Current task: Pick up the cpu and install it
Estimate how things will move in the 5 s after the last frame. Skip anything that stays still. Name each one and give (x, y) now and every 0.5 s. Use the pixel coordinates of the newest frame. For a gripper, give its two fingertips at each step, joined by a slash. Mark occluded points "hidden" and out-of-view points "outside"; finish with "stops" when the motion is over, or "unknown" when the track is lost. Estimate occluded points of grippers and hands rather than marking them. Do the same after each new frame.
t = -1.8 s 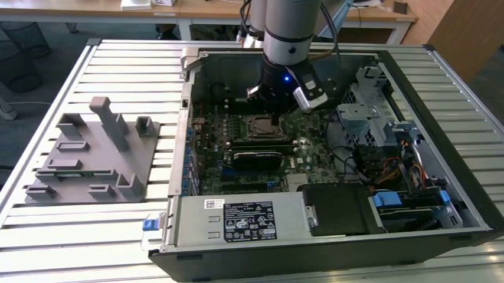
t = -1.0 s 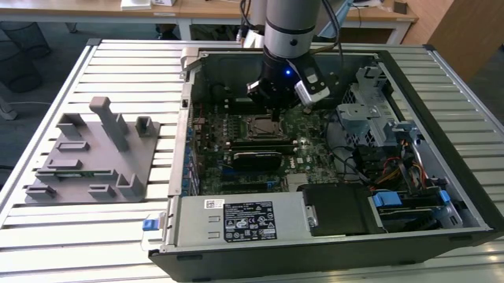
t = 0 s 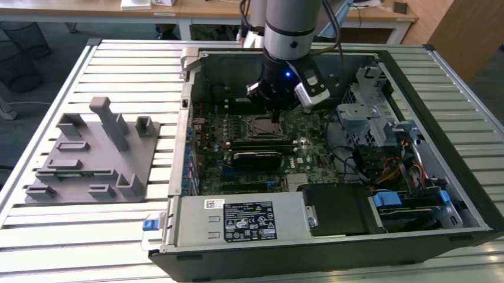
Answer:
metal CPU socket lever: (276, 130) (276, 130) (275, 130) (275, 131) (274, 131) (273, 132) (271, 133) (270, 133) stops
gripper: (274, 125)/(274, 125) (272, 130)/(271, 130) (271, 132)/(271, 132) (271, 133)/(271, 133) (268, 134)/(268, 134) (267, 135)/(267, 135) (263, 136)/(262, 136) (261, 136)/(261, 136) (260, 138)/(260, 138) (257, 139)/(257, 139) (255, 139)/(255, 139)

